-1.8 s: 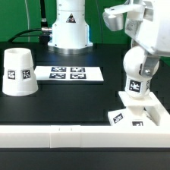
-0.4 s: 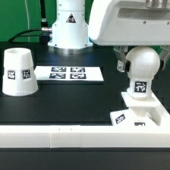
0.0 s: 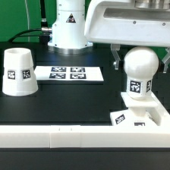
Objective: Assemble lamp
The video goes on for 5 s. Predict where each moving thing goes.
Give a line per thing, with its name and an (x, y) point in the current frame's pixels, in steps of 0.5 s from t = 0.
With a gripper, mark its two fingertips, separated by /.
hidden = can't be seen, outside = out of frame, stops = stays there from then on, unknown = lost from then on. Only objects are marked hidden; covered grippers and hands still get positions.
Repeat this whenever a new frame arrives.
white lamp bulb: (141, 71) (140, 72) (143, 72) (143, 72) (143, 72) (143, 72) (143, 72) (142, 72) (141, 72) (140, 72) (136, 72)
white lamp base: (137, 115) (137, 115) (137, 115) (137, 115) (137, 115) (137, 115) (137, 115) (136, 115) (136, 115) (135, 115) (132, 113)
gripper: (123, 69)/(156, 71) (124, 67)/(155, 74) (123, 67)/(158, 75) (123, 69)/(163, 71) (125, 72)/(161, 69) (130, 75)/(154, 67) (142, 77)/(148, 66) (151, 77)/(142, 65) (153, 76)/(140, 65) (149, 76)/(139, 66) (134, 75)/(145, 66)

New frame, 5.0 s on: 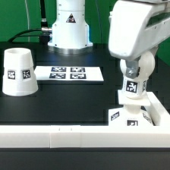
white lamp bulb: (136, 72) (137, 72) (139, 72) (141, 72) (142, 73) (142, 73) (142, 74) (144, 74) (142, 74) stops
white lamp base: (132, 113) (131, 113) (133, 114) (135, 114) (136, 114) stops
gripper: (134, 75)/(145, 66) (128, 75)/(150, 68) (126, 72)/(155, 70) (125, 71)/(158, 72) (126, 70)/(158, 74) (126, 70)/(152, 75) (126, 69)/(159, 75) (129, 69)/(168, 72) (126, 72)/(164, 70) (127, 74)/(153, 68) (138, 75)/(151, 67)

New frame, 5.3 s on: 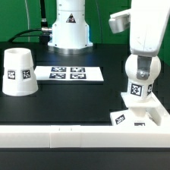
gripper: (142, 77)/(146, 67) (147, 79)/(138, 68) (147, 79)/(134, 69) (142, 78)/(136, 69) (134, 77)/(145, 70) (130, 76)/(150, 71) (125, 75)/(154, 72) (123, 73)/(156, 74) (124, 71)/(156, 76) (128, 71)/(155, 77) (133, 70)/(154, 78)

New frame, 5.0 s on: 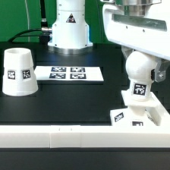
gripper: (133, 70)/(154, 78) (136, 69)/(156, 79) (136, 64)/(168, 72) (121, 54)/(158, 56) (116, 53)/(152, 55) (92, 49)/(124, 49) (65, 50)/(95, 49) (53, 47)/(83, 46) (28, 43)/(57, 41) (19, 49)/(48, 47) (22, 57)/(47, 55)

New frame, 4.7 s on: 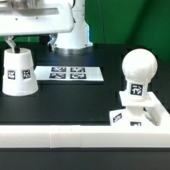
white lamp bulb: (139, 73) (139, 73) (139, 73) (139, 73) (139, 73) (139, 73) (139, 73) (139, 73) (138, 73) (134, 72) hidden
white lamp base: (134, 114) (134, 114) (134, 114) (134, 114) (134, 114) (134, 114) (134, 114) (134, 114) (133, 114) (130, 113) (124, 112)
white lamp shade: (19, 73) (20, 73) (22, 71) (40, 72) (74, 58) (85, 51) (96, 36) (127, 15) (134, 34) (133, 58) (128, 70)
gripper: (20, 53)/(48, 52) (26, 57)/(43, 56) (34, 56)/(36, 56) (50, 56)/(52, 56) (86, 38)/(89, 38) (98, 33)/(101, 33) (109, 12)/(112, 11) outside (154, 9)/(157, 9) (151, 38)/(154, 37) (145, 44)/(148, 44)

